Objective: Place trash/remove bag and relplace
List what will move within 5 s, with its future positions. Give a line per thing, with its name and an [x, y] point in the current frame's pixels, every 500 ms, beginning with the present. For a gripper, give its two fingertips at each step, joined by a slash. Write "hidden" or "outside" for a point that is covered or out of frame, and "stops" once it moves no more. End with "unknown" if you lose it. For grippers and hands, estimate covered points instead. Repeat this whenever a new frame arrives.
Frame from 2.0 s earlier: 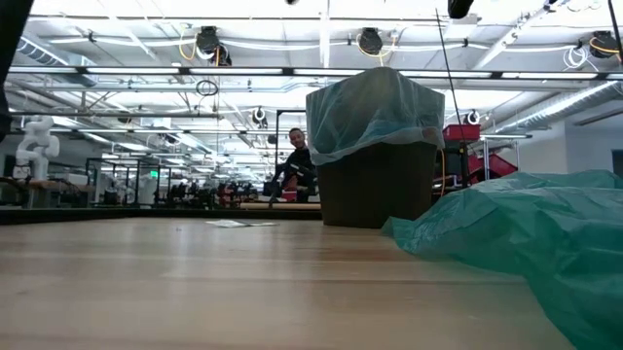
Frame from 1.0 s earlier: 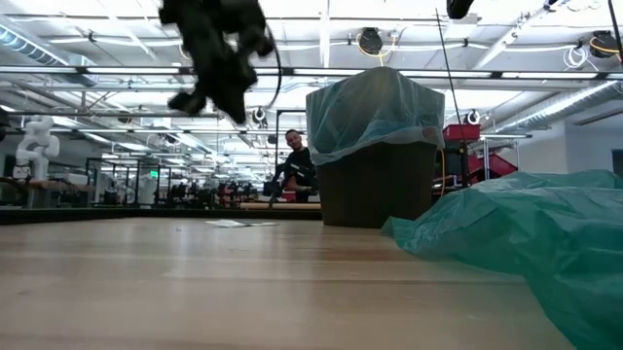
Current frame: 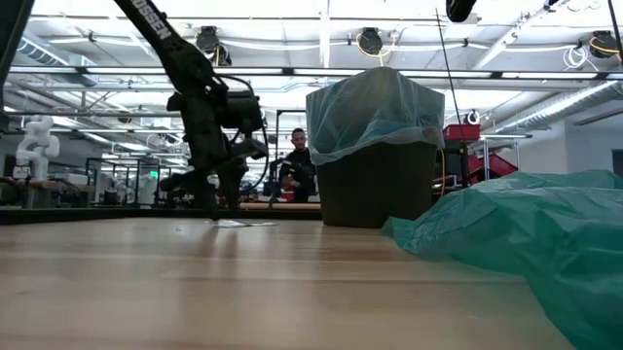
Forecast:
left gripper: [214, 221]/[236, 217] [221, 222]/[239, 219] [220, 223]/[228, 222] [215, 220]/[226, 218] [212, 219]/[231, 216] [214, 222]/[234, 219] [217, 222]/[226, 220] [218, 213]/[223, 212] [217, 203]/[224, 201] [208, 225]/[225, 220] [216, 224]/[233, 220]

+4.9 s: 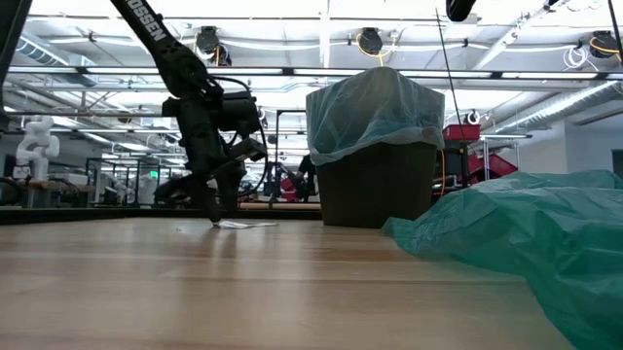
flat white paper scrap: [246, 225] [248, 224] [249, 223] [249, 205] [281, 92] [337, 30] [366, 71] hidden hidden hidden hidden
left gripper: [215, 224]/[233, 219] [219, 225]/[234, 223] [223, 225]/[235, 225] [230, 201]/[235, 201] [265, 85]/[269, 84] [319, 26]/[322, 25] [350, 68]/[355, 63] [344, 65]/[353, 53] [296, 29]/[305, 14] [221, 43]/[226, 37] [133, 65]/[138, 64]

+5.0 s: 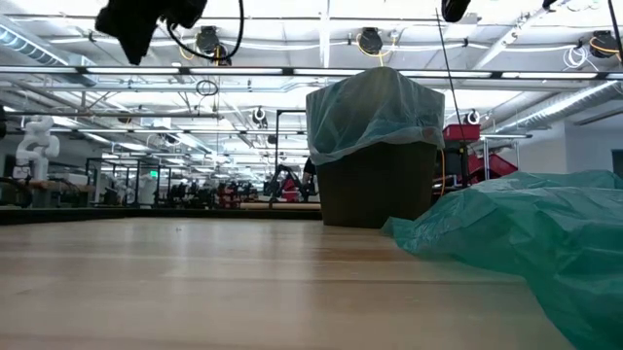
crumpled brown paper: hidden hidden hidden hidden [10, 221] [161, 115] [337, 13] [375, 18] hidden hidden hidden
black trash bin: [375, 152] [375, 152] [375, 152] [375, 152] [375, 152] [375, 152] [375, 152] [375, 152] [373, 151] [360, 148] [344, 138]
translucent pale bin liner: [375, 117] [375, 117] [375, 117] [375, 117] [375, 117] [375, 117] [375, 117] [375, 117] [373, 116] [360, 110] [343, 93]
left gripper: [133, 65]/[138, 64] [56, 122]/[62, 121] outside outside [0, 219]/[8, 214] [153, 111]/[161, 107] [333, 6]/[339, 3] [374, 47]/[382, 43] [370, 108]/[385, 103] [345, 112]/[364, 111] [316, 87]/[331, 91]

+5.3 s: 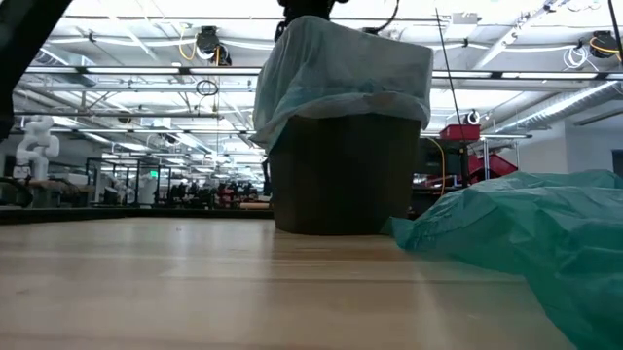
black trash bin: [343, 131] [343, 131] [343, 131] [343, 131] [341, 131] [331, 132] [322, 132] stops
translucent pale bin liner: [342, 81] [342, 81] [342, 81] [342, 81] [340, 81] [331, 81] [322, 81] stops
right gripper: outside outside outside outside [325, 81]/[333, 83] [317, 98]/[326, 100] [310, 115]/[319, 117] [304, 95]/[318, 102] [301, 50]/[321, 66] outside outside

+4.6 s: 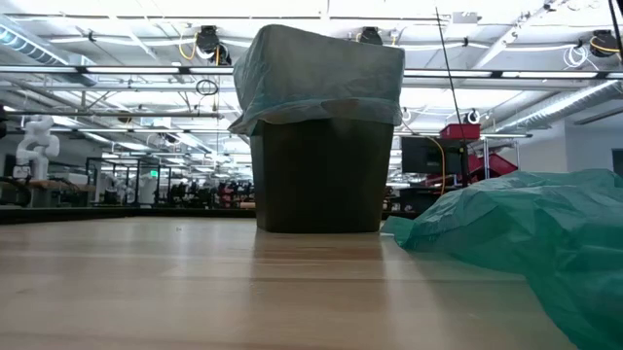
black trash bin: [318, 132] [318, 132] [317, 133] [316, 134] [306, 130] [289, 124] [282, 122] stops
translucent pale bin liner: [318, 81] [318, 81] [317, 83] [316, 74] [313, 57] [309, 43] [301, 35] [297, 33] [296, 33] stops
right gripper: outside [325, 60]/[330, 59] [326, 97]/[331, 95] [336, 73]/[341, 72] outside outside [355, 35]/[365, 39] [349, 55]/[359, 60] [344, 70]/[353, 75] [342, 74]/[349, 77] [340, 71]/[346, 73]

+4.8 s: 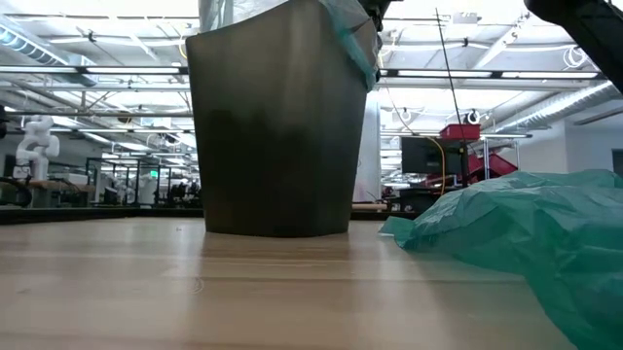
translucent pale bin liner: [292, 31] [292, 30] [290, 28] [281, 24] [272, 19] [265, 16] stops
right gripper: [341, 76]/[347, 78] [340, 63]/[345, 65] [339, 53]/[344, 55] outside outside outside outside outside outside outside outside

